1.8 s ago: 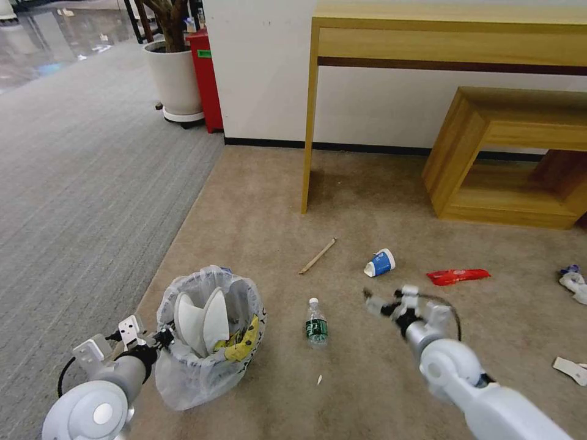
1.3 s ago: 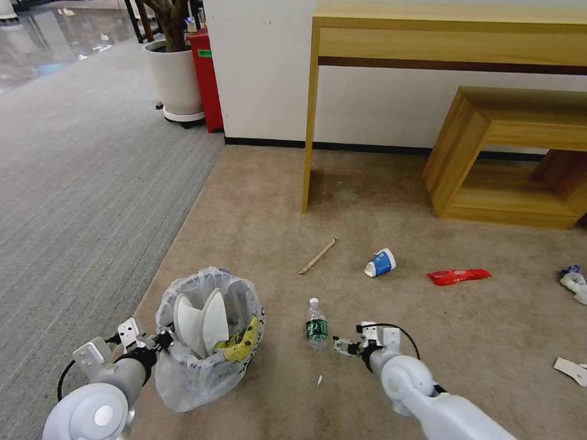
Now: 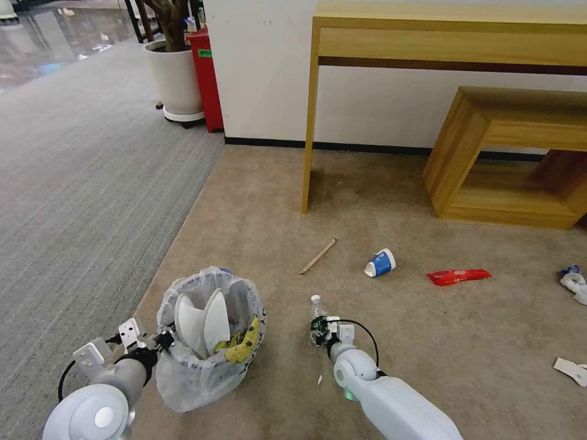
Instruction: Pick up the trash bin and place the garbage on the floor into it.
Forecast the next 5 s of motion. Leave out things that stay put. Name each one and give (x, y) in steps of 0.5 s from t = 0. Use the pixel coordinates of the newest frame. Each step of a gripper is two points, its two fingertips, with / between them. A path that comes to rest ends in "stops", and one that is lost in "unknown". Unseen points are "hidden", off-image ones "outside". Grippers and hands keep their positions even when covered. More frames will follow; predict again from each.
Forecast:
trash bin with white bag: (210, 338) (209, 338) (211, 337) (212, 335) (212, 333) (211, 332) (210, 333) (211, 334) (211, 336) (206, 340) (200, 345)
plastic bottle with green label: (319, 323) (330, 291) (284, 245) (232, 245) (218, 277) (221, 294) (218, 308) (215, 326) (214, 339) (210, 344) (206, 349)
robot's right gripper: (330, 328)/(312, 328) (330, 301)/(325, 301) (294, 228)/(291, 230) (227, 254)/(224, 259) (229, 293)/(227, 297) (231, 295)/(223, 310) (245, 268)/(224, 298) (304, 212)/(274, 224) (417, 224)/(381, 223) (456, 237)/(417, 235) (480, 253)/(438, 250)

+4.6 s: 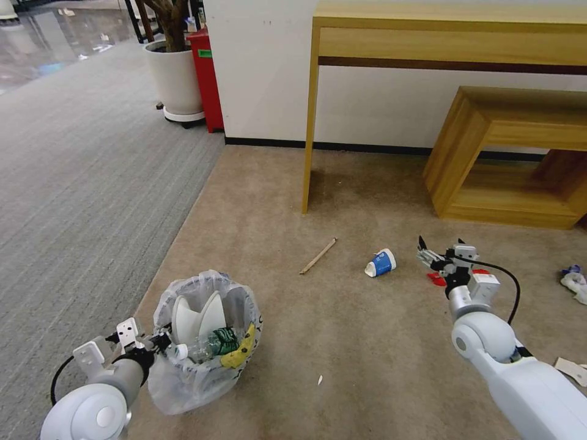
blue and white paper cup: (381, 263) (381, 263) (381, 263) (382, 268) (388, 287) (391, 301) (393, 307) (395, 308) (396, 310) (397, 311) (384, 248)
wooden stick: (318, 256) (318, 256) (318, 256) (319, 261) (320, 279) (321, 290) (322, 297) stops
robot's right gripper: (462, 242)/(422, 239) (481, 250)/(439, 248) (479, 251)/(437, 250) (475, 249)/(433, 248) (473, 247)/(432, 246) (466, 246)/(426, 245) (438, 294)/(405, 281) (405, 317)/(376, 302) (418, 315)/(392, 301) (407, 315)/(396, 309) (386, 244)/(385, 244)

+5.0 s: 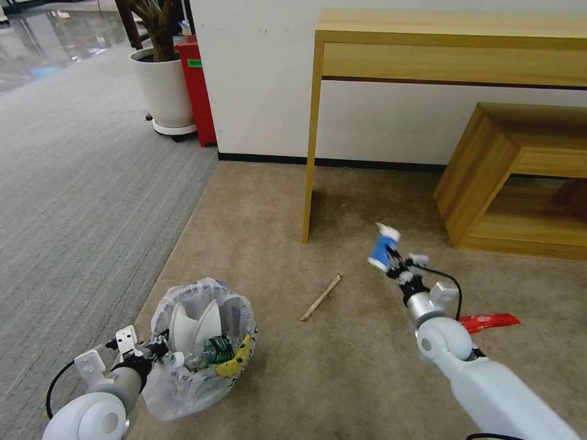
trash bin with white bag: (200, 348) (204, 346) (209, 342) (207, 334) (207, 334) (208, 335) (211, 339) (212, 339) (213, 341) stops
plastic bottle with green label: (205, 353) (210, 352) (214, 347) (216, 341) (214, 345) (218, 346) (220, 350) (221, 350) (223, 352) stops
blue and white paper cup: (384, 248) (301, 242) (245, 293) (230, 295) (203, 308) (218, 313) (227, 329) (231, 336) stops
robot's left gripper: (168, 333)/(168, 332) (171, 331)/(172, 331) (175, 326)/(175, 326) (175, 319)/(175, 319) (176, 318)/(177, 318) (176, 321)/(177, 320) (177, 324)/(177, 323) (178, 324)/(179, 324) (180, 325)/(181, 325) (178, 327)/(178, 327) (183, 329)/(183, 329)
robot's right gripper: (386, 244)/(385, 244) (304, 242)/(304, 242) (245, 294)/(245, 294) (232, 294)/(232, 294) (206, 309)/(206, 309) (227, 296)/(221, 315) (239, 263)/(222, 296) (246, 265)/(227, 298) (295, 238)/(266, 240) (312, 276)/(282, 270) (346, 302)/(317, 294)

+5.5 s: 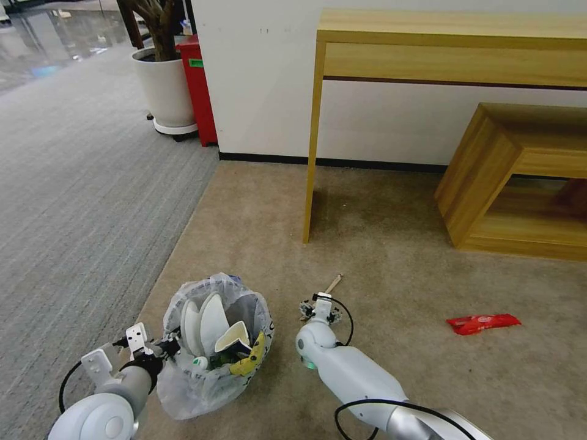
wooden stick: (322, 297) (322, 297) (323, 297) (322, 297) (319, 297) (310, 283) (285, 212) (225, 215) (225, 238) (225, 262) (225, 277)
robot's right gripper: (337, 308)/(309, 301) (333, 309)/(306, 303) (329, 310)/(306, 305) (324, 311)/(311, 309) (318, 315)/(317, 315) (309, 298)/(309, 298) (290, 243)/(289, 243) (239, 255)/(239, 255) (237, 278)/(237, 279) (235, 286)/(234, 287) (243, 281)/(226, 295)

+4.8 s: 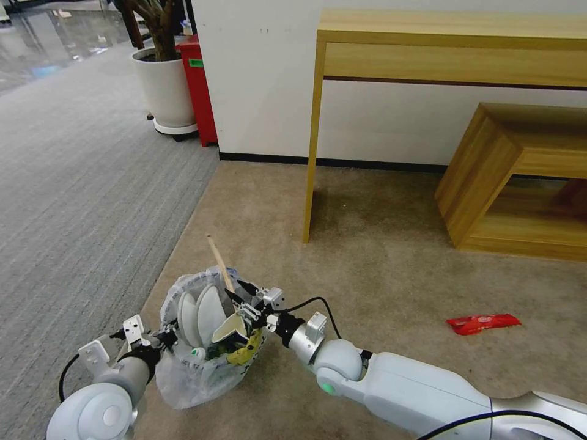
wooden stick: (226, 277) (223, 280) (221, 284) (221, 288) (221, 293) stops
robot's right gripper: (240, 282)/(228, 292) (248, 279)/(224, 299) (245, 270)/(223, 294) (271, 236)/(246, 255) (372, 223)/(338, 225) (429, 247)/(391, 246) (446, 272)/(407, 271) (446, 279)/(407, 277) (445, 277)/(406, 276) (442, 276)/(403, 275) (448, 277)/(409, 275)

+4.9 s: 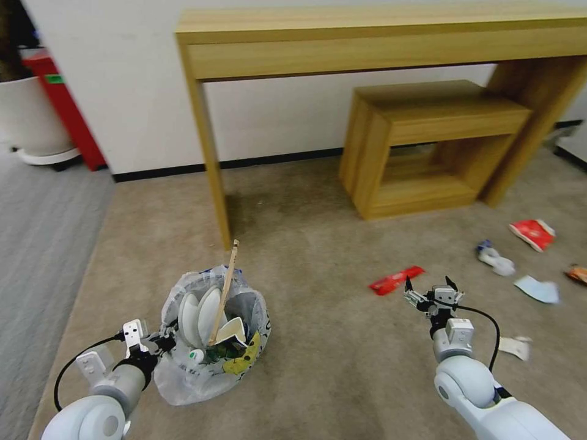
robot's right gripper: (447, 278)/(408, 277) (446, 272)/(407, 272) (440, 268)/(401, 269) (438, 268)/(400, 269) (440, 269)/(401, 270) (441, 269)/(402, 270) (444, 271)/(405, 271) (444, 272)/(405, 273) (440, 271)/(401, 271) (438, 271)/(400, 272) (448, 294)/(410, 292)

